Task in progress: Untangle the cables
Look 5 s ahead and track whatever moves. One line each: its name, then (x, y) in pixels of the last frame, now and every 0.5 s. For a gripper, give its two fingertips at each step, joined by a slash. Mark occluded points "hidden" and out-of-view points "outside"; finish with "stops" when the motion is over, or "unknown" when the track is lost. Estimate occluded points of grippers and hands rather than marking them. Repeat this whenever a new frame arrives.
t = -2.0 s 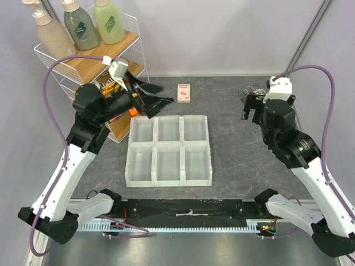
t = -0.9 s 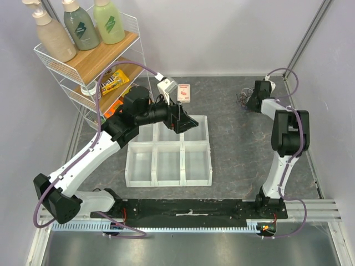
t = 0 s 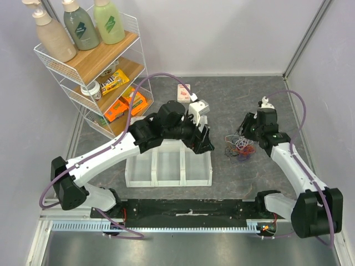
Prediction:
black cable: (233, 149) (233, 149) (233, 149) (233, 148) (233, 147) (233, 146) (233, 141) (233, 139) (227, 119) (221, 93) (234, 106)
purple cable: (242, 156) (242, 156) (242, 156) (242, 156) (241, 157) (241, 157) (240, 157) (240, 156) (233, 154) (224, 152) (222, 157)
purple cable: (242, 156) (242, 156) (242, 156) (242, 156) (242, 157) (242, 157) (242, 157) (241, 156) (235, 154) (226, 152) (224, 156)
purple cable: (242, 156) (242, 156) (242, 156) (242, 156) (242, 157) (242, 157) (242, 157) (241, 156) (235, 154) (226, 152) (224, 156)
orange cable: (243, 149) (243, 149) (243, 149) (243, 151) (243, 153) (243, 153) (242, 153) (241, 153) (236, 151) (230, 150) (230, 153)
white cable: (240, 142) (240, 143) (240, 142) (240, 143) (240, 144) (240, 145) (238, 144) (238, 145) (237, 144) (240, 147) (250, 160)
blue cable: (243, 154) (243, 154) (243, 154) (244, 154) (244, 155) (244, 155) (243, 155) (243, 155) (238, 153) (234, 150) (236, 153)
robot's left gripper: (203, 137)/(213, 148) (203, 142)/(214, 153) (204, 141)/(214, 150) (205, 141)/(215, 151) (224, 130)/(233, 137) (236, 132)/(236, 132) (233, 129)/(233, 129) (236, 125)/(236, 125) (239, 101)/(239, 101) (205, 66)/(205, 66) (236, 81)/(236, 81)
robot's right gripper: (238, 130)/(246, 132) (231, 131)/(237, 134) (232, 129)/(232, 129) (233, 124)/(233, 124) (234, 128)/(234, 128) (235, 127)/(235, 127) (236, 134)/(246, 140) (234, 134)/(243, 137) (234, 139)/(243, 145) (244, 141)/(253, 148) (249, 124)/(265, 131)

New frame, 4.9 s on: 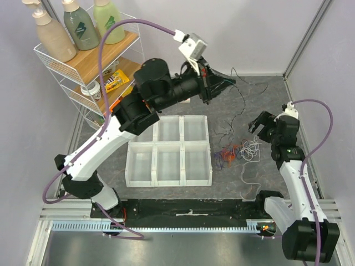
black cable: (236, 105) (222, 116) (209, 118) (198, 122) (194, 126) (192, 131) stops
white cable: (250, 160) (252, 164) (253, 167) stops
robot's left gripper: (235, 79)/(235, 79) (217, 100)/(217, 100) (204, 103)/(204, 103) (197, 97)/(197, 97) (193, 125)/(193, 125) (185, 128)/(201, 131) (184, 128)/(200, 131) (174, 123)/(179, 123) (193, 136)/(193, 136) (186, 124)/(200, 126) (212, 154)/(222, 160)
robot's right gripper: (250, 124)/(265, 132) (234, 139)/(242, 142) (230, 149)/(235, 151) (232, 147)/(237, 149) (232, 146)/(237, 149) (234, 146)/(243, 149) (234, 146)/(244, 149) (234, 146)/(244, 149) (234, 148)/(244, 151) (237, 148)/(247, 152) (230, 152)/(239, 154)

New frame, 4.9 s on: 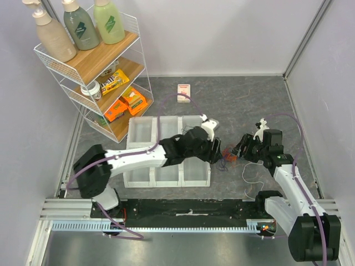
purple cable: (222, 160) (222, 160) (222, 161) (228, 157) (199, 135) (196, 148) (196, 162) (195, 165) stops
purple cable: (224, 158) (224, 158) (225, 159) (234, 151) (245, 145) (245, 142) (243, 141) (244, 140) (244, 140) (242, 141) (238, 142)
purple cable: (224, 158) (224, 158) (225, 159) (234, 151) (245, 145) (245, 142) (243, 141) (244, 140) (244, 140) (242, 141) (238, 142)
orange cable: (230, 154) (231, 155) (231, 155) (238, 144) (249, 139) hidden hidden hidden (251, 136) (249, 139) (245, 143)
robot's left gripper: (211, 151)/(221, 156) (219, 160)/(223, 163) (222, 161)/(222, 161) (228, 154)/(228, 154) (182, 127)/(182, 127) (192, 142)/(192, 142) (192, 162)/(192, 162) (184, 158)/(198, 165) (197, 161)/(209, 169) (209, 159)/(220, 168) (220, 145)/(231, 152)
robot's right gripper: (231, 151)/(240, 154) (230, 153)/(239, 156) (226, 157)/(235, 160) (228, 149)/(234, 153) (248, 141)/(254, 146) (241, 140)/(251, 145) (237, 143)/(247, 147) (238, 143)/(247, 147) (245, 146)/(245, 146) (242, 143)/(242, 143) (239, 146)/(239, 146)

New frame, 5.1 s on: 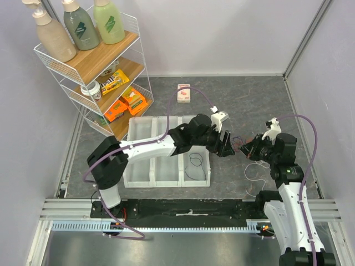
purple cable: (237, 143) (236, 144) (234, 152) (235, 152) (220, 141) (203, 133) (184, 124) (163, 116) (180, 123) (192, 131) (196, 135)
purple cable: (237, 143) (236, 144) (234, 152) (235, 152) (235, 145) (239, 137) (242, 132) (243, 132) (230, 140) (233, 144) (234, 146)
orange cable: (244, 144) (244, 144) (239, 153) (240, 156) (248, 150) (255, 145) stops
robot's left gripper: (223, 145)/(234, 152) (229, 148)/(233, 151) (229, 147)/(229, 147) (233, 142)/(233, 142) (177, 133)/(177, 133) (168, 128)/(168, 128) (118, 114)/(118, 114) (92, 104)/(92, 104) (129, 98)/(129, 98) (146, 97)/(146, 97) (155, 107)/(155, 107)
robot's right gripper: (239, 147)/(239, 147) (238, 148)/(238, 148) (236, 149)/(239, 150) (234, 152)/(239, 155) (242, 140)/(249, 145) (247, 136)/(257, 143) (246, 133)/(258, 141) (248, 135)/(258, 142) (250, 138)/(256, 142) (248, 134)/(262, 142) (246, 129)/(260, 136)

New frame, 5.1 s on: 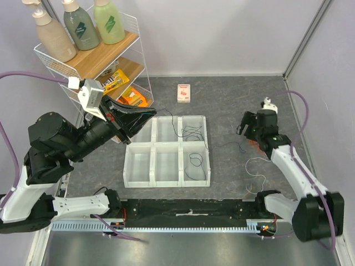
white compartment tray: (167, 151) (167, 151) (167, 151) (167, 151) (167, 151) (167, 151) (167, 151) (167, 151) (167, 151) (176, 146) (183, 143)
black cable: (192, 132) (192, 132) (192, 132) (192, 132) (192, 132) (192, 132) (192, 132) (192, 132) (192, 132) (195, 123) (197, 117)
purple cable: (195, 165) (195, 165) (195, 165) (195, 165) (195, 165) (195, 165) (195, 165) (194, 166) (193, 165) (194, 163) (205, 153)
purple cable: (197, 135) (196, 136) (196, 138) (196, 142) (182, 159) (189, 171) (189, 173) (188, 172) (190, 169) (193, 165) (205, 154)
purple cable: (234, 146) (233, 146) (242, 132) (251, 117) (229, 129) (209, 153) (199, 163) (193, 160) (193, 151) (194, 150) (205, 144)
orange cable: (255, 142) hidden hidden (237, 141) (237, 141) hidden (242, 140) stops
blue cable: hidden (271, 131) (262, 134) (251, 138) hidden (253, 139) (252, 140) (252, 139) (252, 139) (252, 139) hidden
robot's left gripper: (157, 109)/(157, 109) (164, 111)/(164, 111) (167, 116)/(167, 116) (189, 129)/(189, 129) (192, 145)/(192, 145) (193, 163)/(193, 163) (197, 163)/(200, 164) (174, 157)/(183, 161) (169, 171)/(183, 174) (182, 169)/(182, 169) (191, 161)/(191, 161)
robot's right gripper: (239, 128)/(254, 133) (234, 143)/(243, 146) (244, 120)/(244, 120) (258, 110)/(258, 110) (220, 134)/(220, 134) (206, 156)/(206, 156) (190, 165)/(190, 165) (188, 156)/(188, 156) (189, 140)/(189, 140) (187, 134)/(187, 134) (198, 145)/(198, 145)

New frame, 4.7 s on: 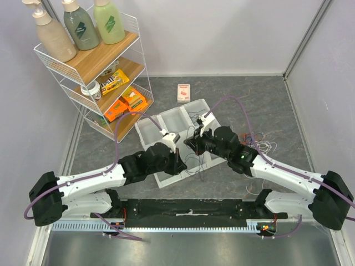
purple cable: (194, 162) (211, 148) (213, 138) (213, 141) (214, 149) (212, 149) (208, 152) (205, 154) stops
purple cable: (194, 165) (211, 148) (213, 138) (213, 141) (214, 149) (212, 149) (208, 152) (205, 154) stops
purple cable: (194, 152) (211, 140) (213, 135) (213, 139) (214, 149) (212, 149) (208, 152) (205, 154) stops
orange cable: (242, 140) (240, 141) hidden (241, 141) (241, 141) (239, 142) (238, 142) (237, 142) (237, 141) (241, 127) (229, 131)
blue cable: (252, 139) hidden (252, 139) (252, 139) (252, 139) hidden hidden hidden hidden (250, 141) (242, 145)
robot's left gripper: (186, 166)/(186, 166) (200, 154)/(200, 154) (210, 130)/(210, 130) (208, 141)/(208, 141) (202, 140)/(211, 141) (191, 132)/(203, 136) (207, 117)/(218, 124) (201, 129)/(212, 136) (200, 128)/(211, 135) (202, 132)/(212, 141) (203, 133)/(210, 145)
robot's right gripper: (185, 141)/(185, 141) (207, 131)/(207, 131) (214, 115)/(214, 115) (214, 148)/(214, 148) (210, 140)/(212, 140) (214, 135)/(226, 133) (225, 137)/(227, 137) (230, 137)/(241, 138) (236, 145)/(236, 145) (251, 116)/(251, 116) (232, 119)/(232, 119)

